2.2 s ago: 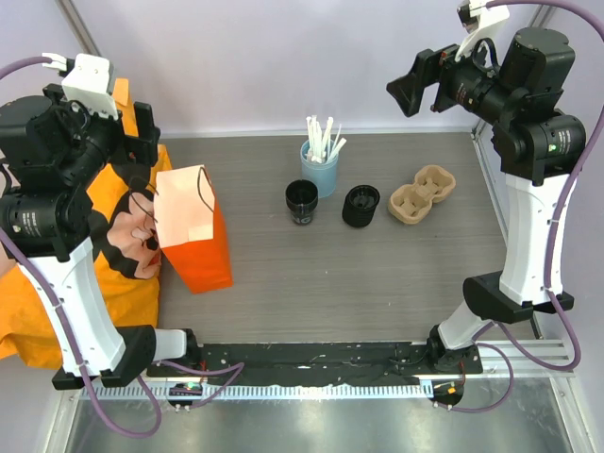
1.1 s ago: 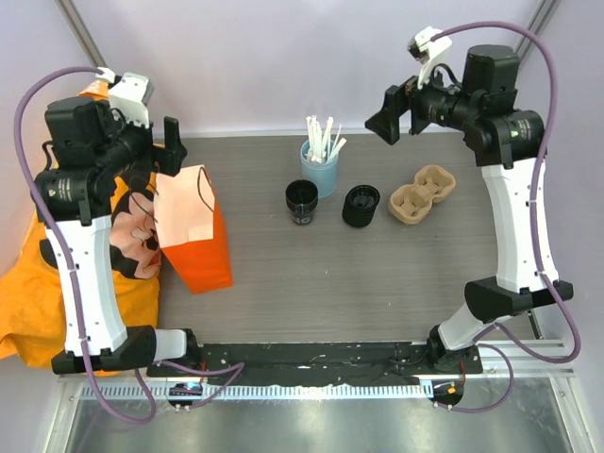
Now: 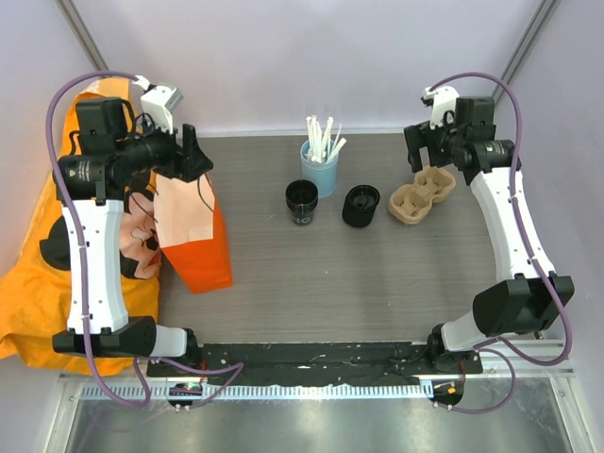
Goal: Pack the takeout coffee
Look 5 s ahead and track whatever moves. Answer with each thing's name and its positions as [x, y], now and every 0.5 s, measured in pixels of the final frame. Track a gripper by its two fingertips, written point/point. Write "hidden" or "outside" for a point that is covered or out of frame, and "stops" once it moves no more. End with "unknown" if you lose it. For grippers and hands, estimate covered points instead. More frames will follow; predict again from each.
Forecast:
orange paper bag: [193, 229] [193, 229] [199, 227] [222, 222] [260, 229] [279, 245] [287, 253] stops
robot's left gripper: [190, 155]/[212, 163] [205, 172]/[218, 178] [205, 179]/[207, 180] [221, 176]/[222, 176] [259, 206]/[259, 207] [280, 216]/[280, 217] [294, 222]/[296, 239] [289, 196]/[295, 238] [252, 179]/[269, 218] [245, 179]/[263, 216] [246, 181]/[264, 217]
robot's right gripper: [412, 159]/[446, 147] [418, 168]/[453, 156] [421, 172]/[456, 161] [421, 172]/[455, 160] [421, 173]/[455, 162] [421, 175]/[454, 163] [424, 188]/[450, 177] [419, 188]/[441, 174] [418, 198]/[432, 189] [417, 197]/[427, 188] [415, 197]/[425, 188]

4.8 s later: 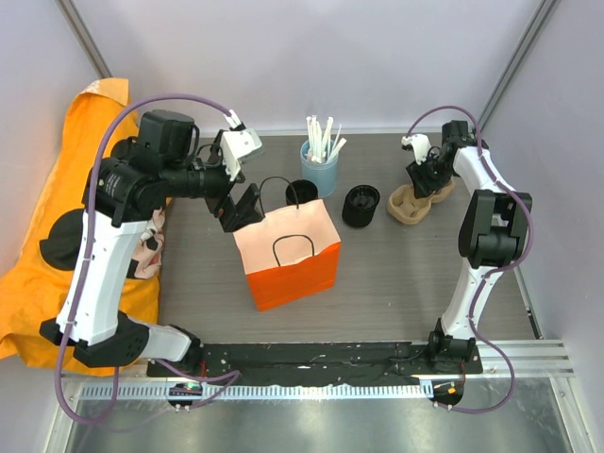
brown pulp cup carrier: [422, 193] [422, 193] [424, 187] [427, 181] [423, 190] [421, 194] [421, 194] [421, 194] [422, 192] [414, 178] [396, 154]
robot's left gripper: [245, 181]/[263, 217] [247, 182]/[265, 217] [247, 181]/[265, 217] [248, 182]/[266, 217] [248, 182]/[266, 217] [249, 182]/[266, 218] [250, 183]/[267, 218] [251, 183]/[268, 217] [251, 183]/[268, 217] [251, 183]/[268, 217] [234, 165]/[260, 195]
robot's right gripper: [417, 196]/[425, 189] [415, 196]/[425, 188] [416, 195]/[424, 188] [421, 181]/[430, 174] [418, 193]/[427, 185] [416, 194]/[429, 183] [414, 199]/[426, 189] [416, 197]/[425, 189] [416, 196]/[424, 189] [419, 189]/[427, 182] [415, 159]/[425, 152]

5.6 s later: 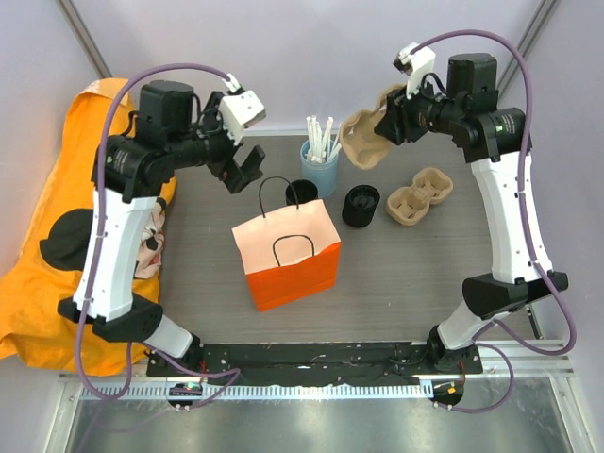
orange paper bag: [288, 254] [288, 254] [288, 254] [282, 250] [272, 243] [272, 242] stops
brown pulp cup carrier: [376, 126] [367, 137] [358, 148] [330, 162] [294, 176] [274, 188] [271, 196] [268, 194] [265, 188] stops
robot's left gripper: [238, 138]/[263, 173] [266, 156]/[277, 187] [274, 174]/[278, 186] [264, 182]/[265, 184] [261, 179]/[264, 181] [252, 173]/[259, 177] [246, 167]/[253, 171] [245, 165]/[252, 169] [239, 162]/[247, 165] stops
robot's right gripper: [377, 129]/[388, 120] [383, 138]/[394, 127] [370, 144]/[379, 133] [334, 160]/[339, 150] [297, 173]/[298, 167] [278, 185]/[279, 181] [276, 196]/[279, 194] [274, 191]/[277, 190] [272, 186]/[275, 185] [266, 183]/[270, 185] [268, 182]/[271, 186]

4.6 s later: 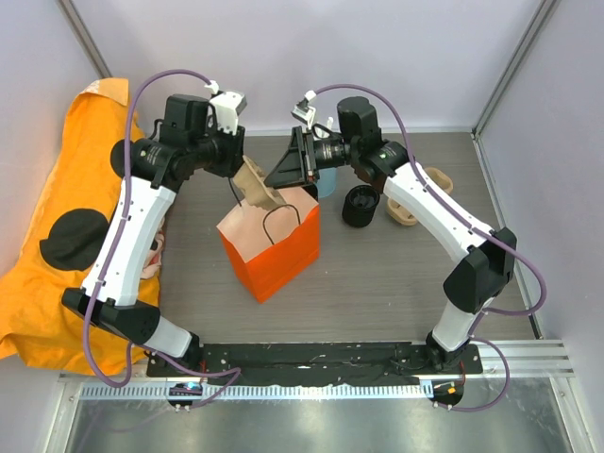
orange paper bag: [271, 240] [269, 238] [269, 236] [272, 233] [275, 232] [273, 232] [274, 232] stops
brown pulp cup carrier: [259, 185] [264, 188] [269, 191] [274, 196] [274, 205] [270, 215] [271, 216] [272, 217] stops
robot's left gripper: [236, 161]/[245, 164] [234, 160]/[243, 163] [231, 158]/[239, 161] [233, 159]/[241, 162] [238, 163]/[247, 167] [238, 169]/[246, 172] [241, 171]/[247, 173] [251, 172]/[252, 172] [261, 179]/[261, 179] [258, 180]/[259, 180] [248, 185]/[248, 185]
robot's right gripper: [267, 183]/[271, 185] [268, 183]/[272, 187] [274, 191]/[280, 193] [277, 197]/[286, 196] [276, 206]/[286, 202] [275, 215]/[285, 208] [278, 214]/[288, 207] [277, 215]/[287, 208] [278, 215]/[288, 207] stops

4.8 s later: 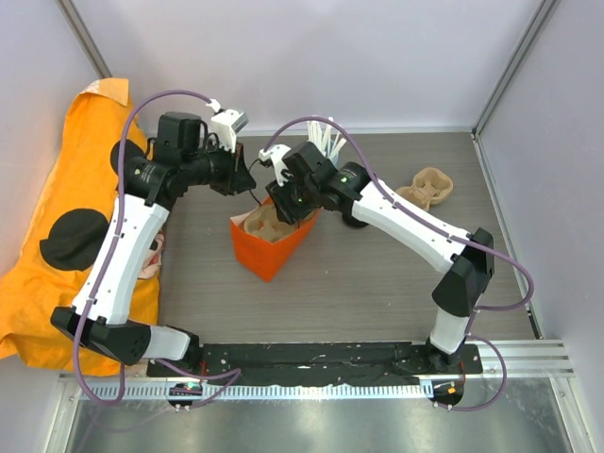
brown pulp cup carrier: [277, 219] [275, 219] [273, 219] [273, 221] [273, 223] [276, 227] [278, 231] stops
robot's left gripper: [254, 183]/[254, 183] [245, 183]/[246, 183] [243, 182]/[244, 182] [243, 181]/[243, 182] stops
robot's right gripper: [283, 216]/[292, 207] [280, 220]/[289, 211] [280, 221]/[289, 212] [279, 222]/[287, 213] [279, 221]/[288, 212] [277, 225]/[292, 209] [274, 226]/[295, 203] [268, 216]/[288, 190] [269, 213]/[287, 185] [277, 213]/[291, 178] [290, 216]/[300, 177]

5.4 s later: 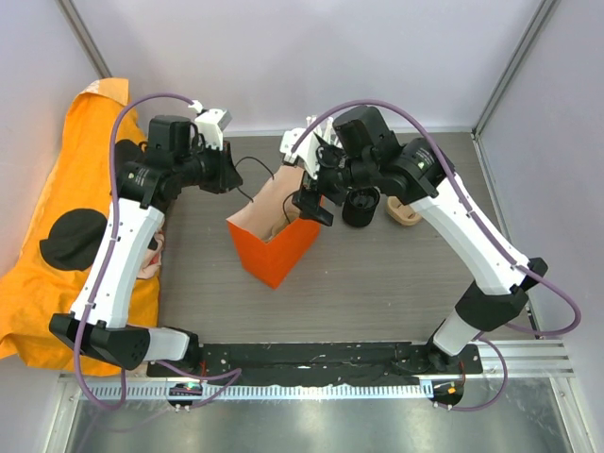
orange paper bag: [276, 225] [276, 225] [276, 225] [275, 226] [271, 241] [256, 245] [235, 233] [214, 221] [212, 205] [214, 187] [212, 177]
brown pulp cup carrier: [280, 234] [280, 234] [280, 234] [280, 235] hidden hidden hidden [221, 231] hidden hidden [219, 188]
robot's left gripper: [239, 179]/[241, 180] [240, 180]/[242, 180] [240, 180]/[242, 180] [241, 180]/[243, 180] [243, 186]/[245, 187] [221, 190]/[223, 191] [194, 180]/[196, 181] [172, 168]/[174, 169] [168, 156]/[170, 156] [171, 135]/[173, 136] [170, 128]/[173, 128]
robot's right gripper: [302, 213]/[311, 174] [309, 199]/[318, 158] [305, 192]/[309, 167] [304, 191]/[304, 188] [304, 198]/[304, 196] [284, 208]/[284, 206] [258, 186]/[258, 185] [247, 177]/[247, 176] [239, 159]/[239, 159] [244, 143]/[245, 143] [247, 131]/[248, 130]

